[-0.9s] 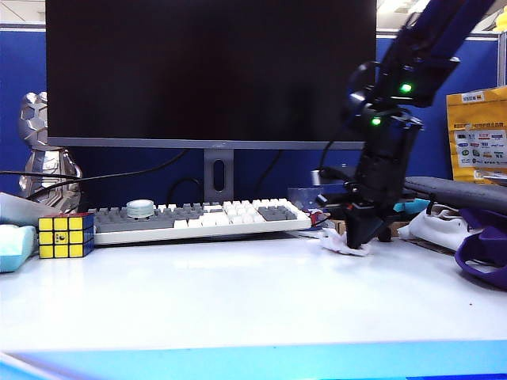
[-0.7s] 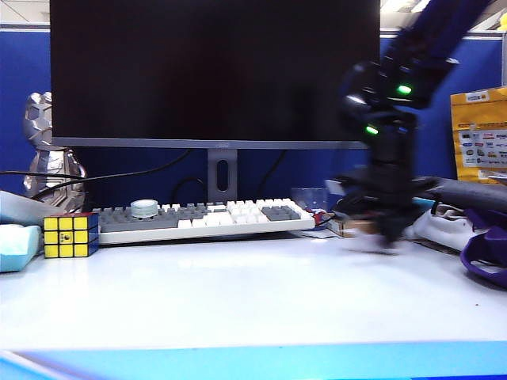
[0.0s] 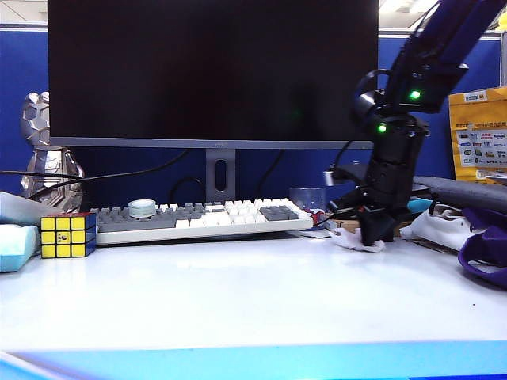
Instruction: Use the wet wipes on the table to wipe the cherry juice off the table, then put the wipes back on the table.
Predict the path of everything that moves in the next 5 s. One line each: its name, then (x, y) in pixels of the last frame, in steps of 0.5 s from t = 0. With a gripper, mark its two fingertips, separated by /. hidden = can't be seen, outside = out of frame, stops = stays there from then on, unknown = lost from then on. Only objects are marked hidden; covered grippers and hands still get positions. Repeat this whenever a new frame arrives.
crumpled white wet wipe: (357, 241) (369, 241) (320, 247) (304, 245) (307, 248) stops
robot's right gripper: (366, 251)/(367, 250) (403, 250)/(404, 249) (321, 260)/(322, 260) (294, 232)/(309, 231) (302, 200)/(316, 201) (305, 60)/(305, 60) outside outside (476, 7)/(477, 7) outside outside

